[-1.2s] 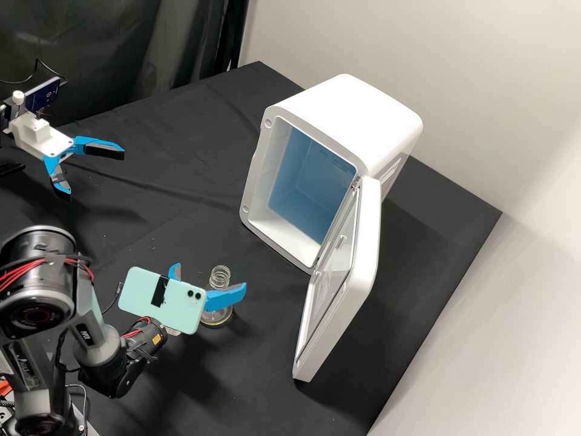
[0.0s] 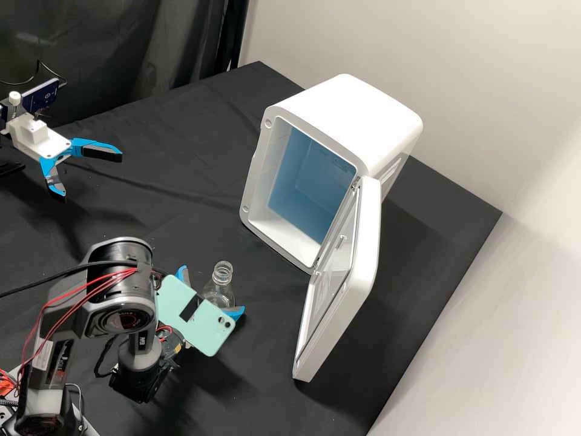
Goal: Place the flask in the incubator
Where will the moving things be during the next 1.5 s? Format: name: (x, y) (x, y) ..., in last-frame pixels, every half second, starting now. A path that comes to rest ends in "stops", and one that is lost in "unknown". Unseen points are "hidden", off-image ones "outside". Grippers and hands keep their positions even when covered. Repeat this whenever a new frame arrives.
robot's right gripper: (213, 309) (220, 304) (232, 297) (223, 294)

